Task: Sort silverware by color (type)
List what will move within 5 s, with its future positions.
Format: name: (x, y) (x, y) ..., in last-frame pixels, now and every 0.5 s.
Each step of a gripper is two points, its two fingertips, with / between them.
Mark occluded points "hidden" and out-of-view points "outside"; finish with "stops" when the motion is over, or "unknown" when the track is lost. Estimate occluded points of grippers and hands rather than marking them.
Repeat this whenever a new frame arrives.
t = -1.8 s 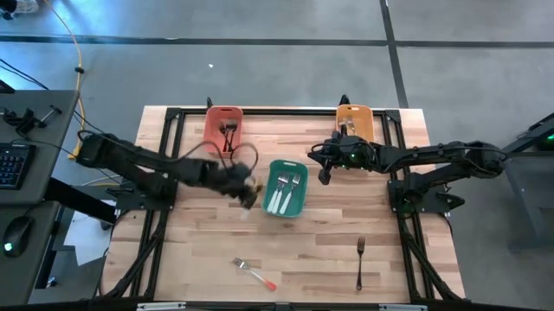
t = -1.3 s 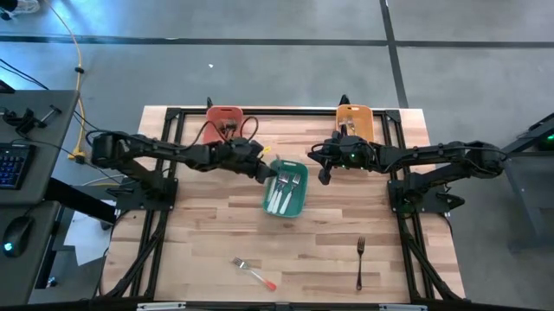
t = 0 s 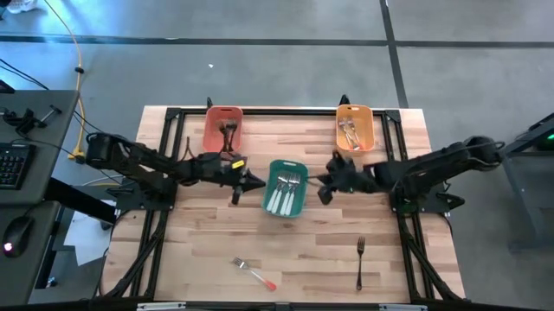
black fork: (360, 263) hidden hidden hidden hidden hidden (267, 186) (261, 172) (255, 160) stops
robot's left gripper: (267, 185)/(267, 185) (263, 185)/(263, 185) (263, 187)/(263, 187) (263, 188)/(263, 188) (262, 187)/(262, 187) (252, 186)/(252, 186) (258, 181)/(255, 187) (264, 165)/(262, 174) (265, 160)/(265, 164) stops
robot's right gripper: (317, 175)/(317, 175) (340, 229)/(340, 229) (352, 263)/(358, 262) (360, 257)/(366, 257) (345, 251)/(345, 251) (308, 226)/(308, 226) (274, 193)/(274, 193) (258, 169)/(258, 169) (255, 158)/(255, 158) stops

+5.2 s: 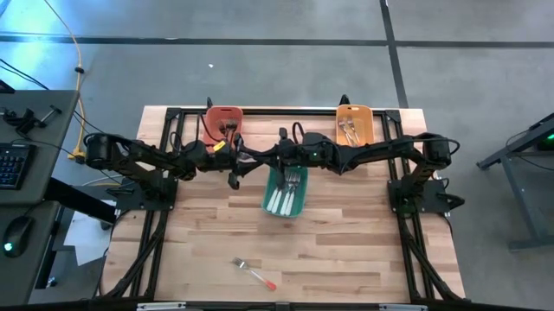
black fork: (254, 159) (253, 157) (254, 158) (255, 160) (256, 161) (219, 201) (201, 229) (201, 229) (201, 229) hidden hidden
robot's left gripper: (264, 155)/(264, 163) (263, 154)/(263, 159) (263, 150)/(263, 151) (264, 145)/(263, 152) (264, 144)/(264, 144) (262, 139)/(262, 140) (243, 173)/(243, 173) (214, 212)/(212, 215) (205, 225)/(199, 229) (203, 225)/(202, 226) (221, 189)/(221, 189)
robot's right gripper: (255, 160)/(255, 160) (254, 155)/(254, 155) (254, 149)/(254, 149) (252, 150)/(252, 150) (251, 150)/(251, 150) (262, 148)/(262, 146) (284, 163)/(284, 163) (284, 169)/(284, 169) (284, 176)/(284, 176) stops

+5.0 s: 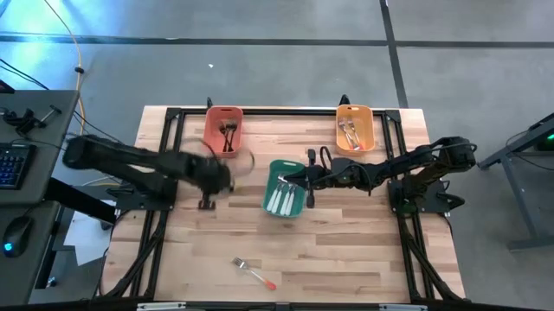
silver fork with orange handle tip: (255, 274) (255, 274) (255, 274) (255, 274) (255, 274) (255, 274) hidden hidden hidden hidden (280, 196)
robot's left gripper: (221, 189)/(221, 189) (221, 126)/(221, 126) (222, 130)/(223, 130) (226, 132)/(228, 134) (234, 204)/(233, 205) (236, 244)/(233, 251) (247, 260)/(243, 269) (243, 260)/(239, 268) (239, 259)/(239, 259) (253, 247)/(253, 247) (263, 215)/(263, 215)
robot's right gripper: (284, 179)/(284, 179) (284, 179)/(284, 179) (284, 180)/(284, 180) (285, 179)/(285, 179) (285, 181)/(285, 181) (287, 188)/(287, 188) (291, 198)/(291, 198) (299, 210)/(299, 210) (299, 210)/(299, 210) (283, 218)/(285, 212) (279, 198)/(281, 190)

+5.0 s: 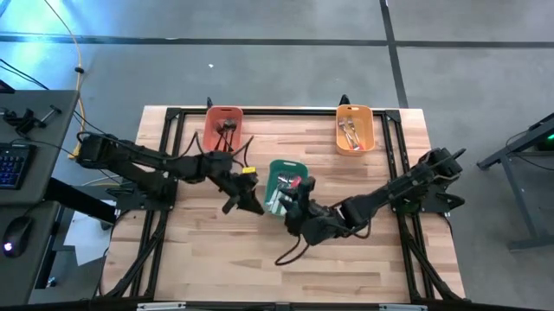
silver fork with orange handle tip: (280, 196) (280, 184) (281, 179) (295, 164) (332, 139) (347, 131) stops
robot's left gripper: (263, 215)/(263, 215) (267, 201)/(267, 201) (269, 192)/(267, 195) (270, 167)/(267, 173) (265, 150)/(265, 152) (253, 143)/(253, 143) (238, 145)/(238, 145) (234, 148)/(234, 148) (235, 153)/(235, 154) (232, 161)/(232, 161) (221, 157)/(221, 157)
robot's right gripper: (279, 198)/(281, 190) (281, 178)/(281, 178) (280, 171)/(280, 171) (292, 153)/(292, 153) (342, 125)/(342, 125) (357, 131)/(357, 131) (349, 122)/(349, 122) (356, 128)/(357, 128) (318, 145)/(318, 144) (327, 165)/(327, 165) (342, 166)/(342, 166)

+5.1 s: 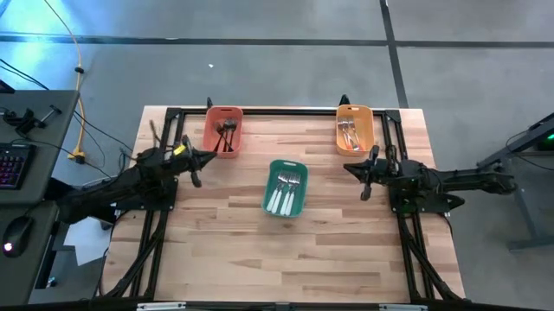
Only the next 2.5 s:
robot's right gripper: (343, 166)/(343, 166) (351, 157)/(351, 157) (350, 150)/(350, 150) stops

